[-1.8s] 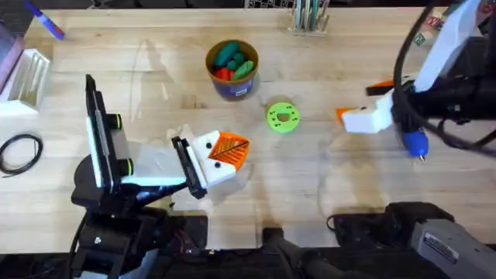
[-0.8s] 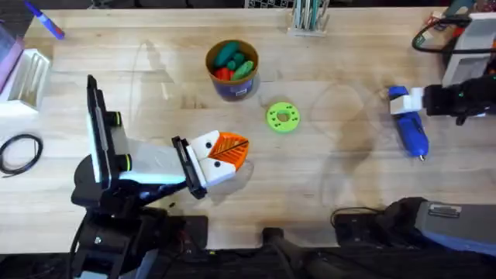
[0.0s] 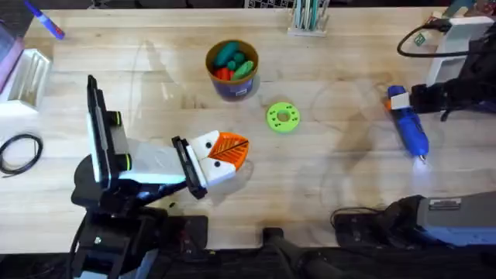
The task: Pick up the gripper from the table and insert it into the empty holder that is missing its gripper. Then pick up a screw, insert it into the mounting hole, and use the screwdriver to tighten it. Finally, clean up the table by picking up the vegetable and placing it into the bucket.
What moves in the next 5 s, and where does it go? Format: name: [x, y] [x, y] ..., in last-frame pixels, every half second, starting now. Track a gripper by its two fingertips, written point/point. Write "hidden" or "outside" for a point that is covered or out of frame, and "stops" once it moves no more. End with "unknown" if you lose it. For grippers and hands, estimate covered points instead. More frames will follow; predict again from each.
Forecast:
blue electric screwdriver: [408, 123] [409, 122] [408, 82] [364, 47] [286, 54] [208, 62] [202, 65] [198, 66] [198, 66] [196, 67] [193, 67]
right gripper: [386, 105]/[407, 103] [394, 102]/[415, 100] [401, 54]/[419, 52] [377, 2]/[390, 0] [281, 21]/[295, 10] [185, 40]/[201, 19] [179, 48]/[192, 27] [175, 51]/[188, 30] [175, 50]/[188, 29] [172, 52]/[185, 30] [168, 53]/[181, 29]

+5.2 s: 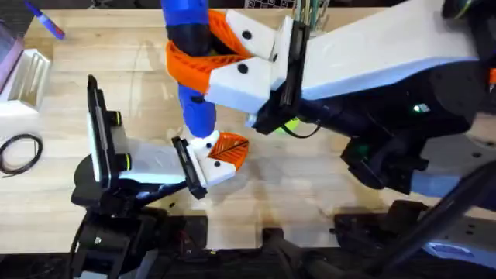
blue electric screwdriver: [193, 64] [193, 74] [194, 76] [194, 75] [202, 71] [257, 70] [312, 70] [319, 73] [327, 76] [335, 80] [335, 80]
left gripper: [248, 139]/[249, 143] [248, 139]/[249, 143] [248, 139]/[249, 143] [248, 139]/[249, 143] [248, 139]/[249, 143] [248, 139]/[249, 143] [248, 139]/[249, 143] [241, 130]/[251, 144] [233, 121]/[252, 145] [226, 112]/[254, 146] [220, 119]/[255, 144]
right gripper: [167, 48]/[181, 25] [168, 62]/[181, 36] [169, 64]/[181, 40] [169, 64]/[182, 38] [175, 62]/[188, 36] [232, 64]/[245, 45] [288, 66]/[302, 53] [298, 79]/[317, 56] [307, 93]/[331, 58] [317, 106]/[346, 60] [318, 103]/[352, 54]

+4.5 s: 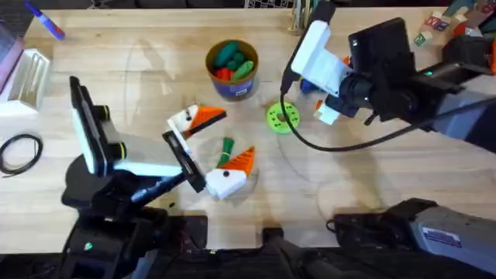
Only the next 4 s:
green toy vegetable: [225, 157] [225, 157] [225, 157] [225, 157] [225, 151] [229, 123] [232, 95] [230, 52] [219, 66]
left gripper: [226, 112]/[254, 146] [220, 119]/[255, 144] [215, 126]/[255, 142] [213, 137]/[252, 146] [217, 145]/[244, 151] [222, 117]/[242, 121] [227, 89]/[239, 91] [225, 45]/[237, 47] [211, 46]/[246, 48]
right gripper: [317, 106]/[346, 60] [318, 103]/[352, 54] [319, 99]/[358, 48] [319, 97]/[361, 45] stops

